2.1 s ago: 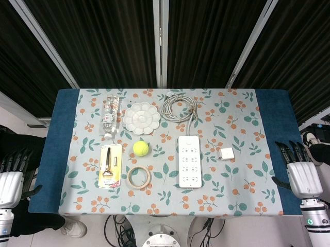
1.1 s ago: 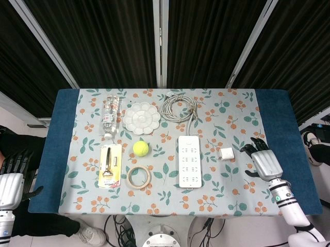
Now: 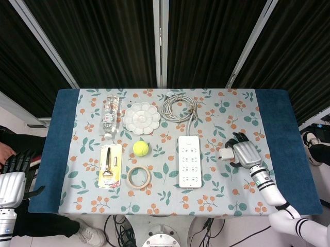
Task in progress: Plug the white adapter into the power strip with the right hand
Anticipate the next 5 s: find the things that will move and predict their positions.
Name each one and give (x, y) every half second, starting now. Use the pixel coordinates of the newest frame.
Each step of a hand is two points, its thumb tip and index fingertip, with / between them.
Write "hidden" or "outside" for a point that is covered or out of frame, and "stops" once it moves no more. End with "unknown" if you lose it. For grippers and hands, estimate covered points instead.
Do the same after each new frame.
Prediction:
white adapter: (226, 154) (227, 155) (227, 155) (228, 155) (229, 154) (229, 154) (229, 154) (230, 152) (227, 149) (217, 151) (217, 152)
right robot hand: (230, 163)/(226, 148) (227, 162)/(224, 149) (229, 160)/(224, 148) (233, 159)/(226, 146) (251, 161)/(246, 140) (243, 166)/(239, 147) (232, 160)/(229, 147) (231, 155)/(228, 147) (228, 152)/(223, 144) (218, 154)/(213, 145) (217, 155)/(211, 147)
human hand: (6, 164)/(16, 154) (2, 164)/(5, 154) (8, 160)/(11, 157) (17, 154)/(13, 162) (19, 154)/(14, 162) (19, 153)/(14, 161) (19, 154)/(14, 162) stops

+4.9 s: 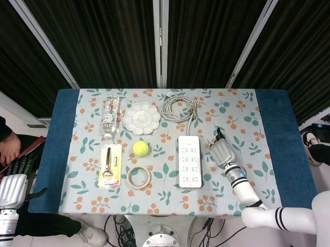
white adapter: (217, 152) (218, 153) (220, 153) (220, 153) (220, 153) (220, 153) (218, 151) (212, 147) (201, 147) (198, 147) (197, 147)
right robot hand: (218, 155)/(211, 147) (217, 157)/(208, 146) (220, 158)/(212, 143) (226, 159)/(223, 143) (224, 160)/(220, 146) (222, 157)/(219, 147) (219, 155)/(218, 146) (213, 151)/(212, 142) (201, 151)/(199, 142) (198, 151)/(196, 142) (197, 151)/(195, 142)

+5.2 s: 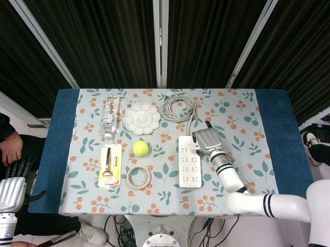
right robot hand: (197, 151)/(195, 142) (196, 152)/(193, 143) (196, 152)/(193, 143) (197, 153)/(193, 144) (197, 152)/(193, 142) (199, 150)/(196, 143) (200, 149)/(197, 144) (197, 148)/(193, 143) (192, 149)/(188, 145) (187, 150)/(183, 146) (183, 150)/(179, 146)

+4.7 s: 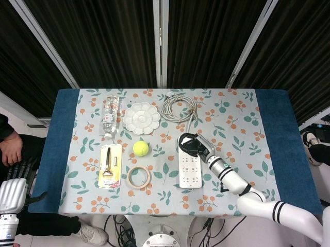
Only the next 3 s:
left robot hand: (47, 192)/(37, 158) (46, 192)/(37, 158) (47, 192)/(37, 158) (47, 192)/(37, 158) (47, 192)/(37, 158) (49, 188)/(39, 155) (52, 186)/(41, 152)
right robot hand: (185, 151)/(180, 146) (181, 150)/(177, 146) (183, 151)/(178, 147) (182, 151)/(177, 146) (187, 149)/(183, 145) (217, 154)/(212, 149) (268, 169)/(271, 140)

